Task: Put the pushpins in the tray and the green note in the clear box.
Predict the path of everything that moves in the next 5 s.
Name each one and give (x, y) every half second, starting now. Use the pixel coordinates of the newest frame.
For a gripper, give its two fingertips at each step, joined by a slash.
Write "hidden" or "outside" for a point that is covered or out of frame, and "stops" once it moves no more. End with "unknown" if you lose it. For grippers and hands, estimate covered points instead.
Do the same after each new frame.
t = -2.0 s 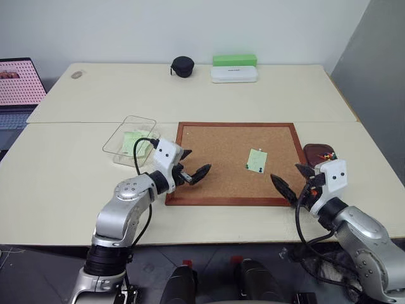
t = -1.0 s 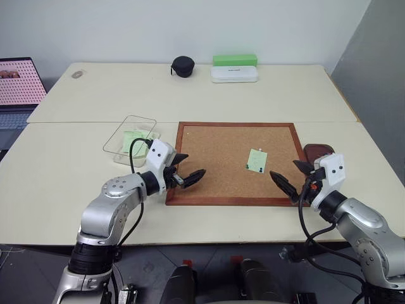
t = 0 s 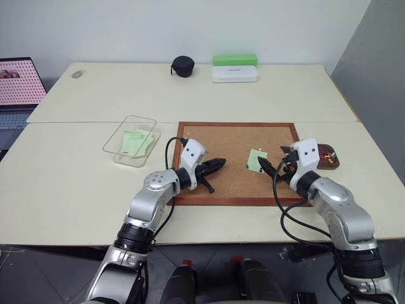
white pushpin: (260, 150) (261, 150) hidden hidden hidden hidden hidden hidden hidden hidden (311, 149)
left gripper: (225, 160)/(226, 161) (233, 167)/(234, 168) stops
right gripper: (258, 156)/(280, 147) (247, 151)/(268, 142) (250, 151)/(262, 145) (262, 149)/(266, 147) (284, 147)/(287, 146) (306, 145)/(308, 145) (317, 150)/(322, 149) (308, 150)/(325, 147) (289, 151)/(310, 145) (269, 162)/(283, 157) (254, 171)/(260, 167)

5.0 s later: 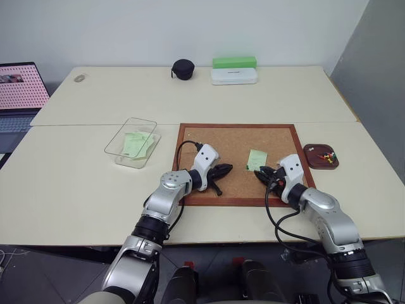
right gripper: (254, 171)/(260, 167) (258, 169)/(259, 167) (266, 156)/(268, 155) (317, 153)/(319, 152) (319, 153)/(321, 152) (321, 153)/(323, 152) (319, 149)/(322, 147) (318, 148)/(321, 141) (324, 146)/(327, 134) (312, 142)/(333, 132) (282, 149)/(303, 140)

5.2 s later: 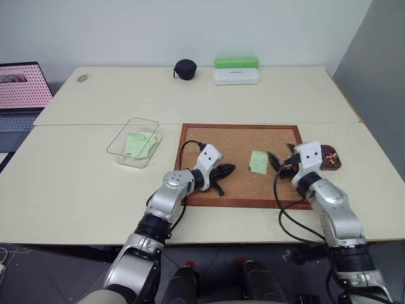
green pushpin: (249, 168) hidden (249, 168) hidden hidden (245, 156) hidden hidden hidden hidden hidden
green note: (258, 162) (258, 162) (258, 162) (258, 162) (257, 154) (254, 147) (245, 149) (242, 149) (243, 149) (242, 155) (249, 164)
left gripper: (235, 165)/(235, 167) (235, 165)/(235, 167) (234, 165)/(235, 167) (234, 165)/(235, 167) (237, 155)/(236, 158) (241, 144)/(238, 148) (248, 141)/(244, 146) (247, 143)/(243, 148) (245, 145)/(242, 149) (243, 151)/(242, 154) (249, 161)/(249, 162)
right gripper: (268, 153)/(287, 144) (240, 164)/(255, 154) (241, 168)/(249, 162) (244, 162)/(246, 160) (243, 159)/(245, 157) (240, 158)/(242, 156) (232, 164)/(233, 162) (228, 164)/(230, 162) (227, 163)/(228, 160) (246, 146)/(247, 143) (281, 136)/(283, 133)

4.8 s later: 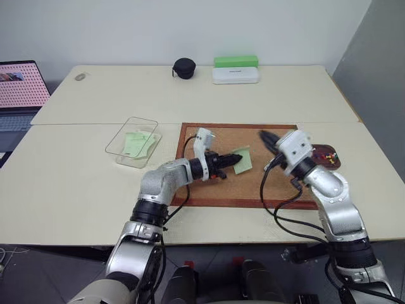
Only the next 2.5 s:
green note: (241, 160) (255, 162) (264, 158) (229, 152) (166, 143) (140, 140)
left gripper: (242, 156)/(242, 158) (255, 158)/(255, 160) (265, 154)/(265, 156) (226, 148)/(229, 149) (159, 139)/(165, 139) (128, 134)/(143, 134)
right gripper: (259, 133)/(261, 131) (292, 139)/(295, 137) (310, 146)/(313, 142) (285, 150)/(294, 139) (239, 152)/(251, 136) (219, 154)/(233, 136)

